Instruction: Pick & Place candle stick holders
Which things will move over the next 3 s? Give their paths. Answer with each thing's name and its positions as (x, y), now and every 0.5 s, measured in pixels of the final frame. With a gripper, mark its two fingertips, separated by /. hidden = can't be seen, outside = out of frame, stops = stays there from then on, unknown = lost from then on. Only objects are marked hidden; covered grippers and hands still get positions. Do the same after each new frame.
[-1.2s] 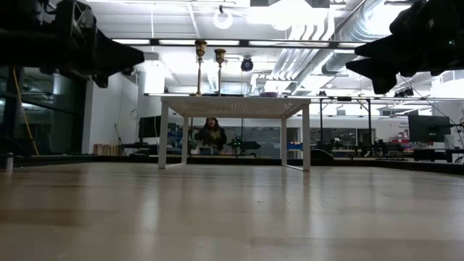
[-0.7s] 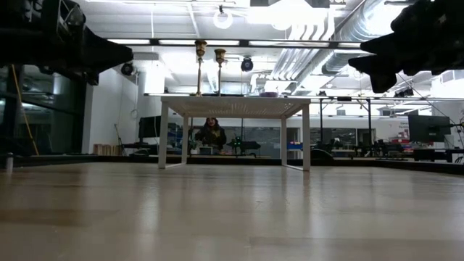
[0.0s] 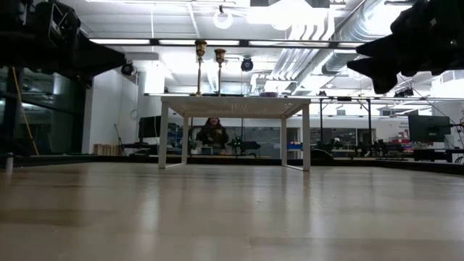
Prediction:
robot's left gripper: (125, 62)/(124, 58) (125, 71)/(124, 68) (122, 80)/(121, 78) (117, 58)/(115, 55) stops
robot's right gripper: (355, 52)/(346, 65) (357, 66)/(348, 77) (360, 70)/(351, 81) stops

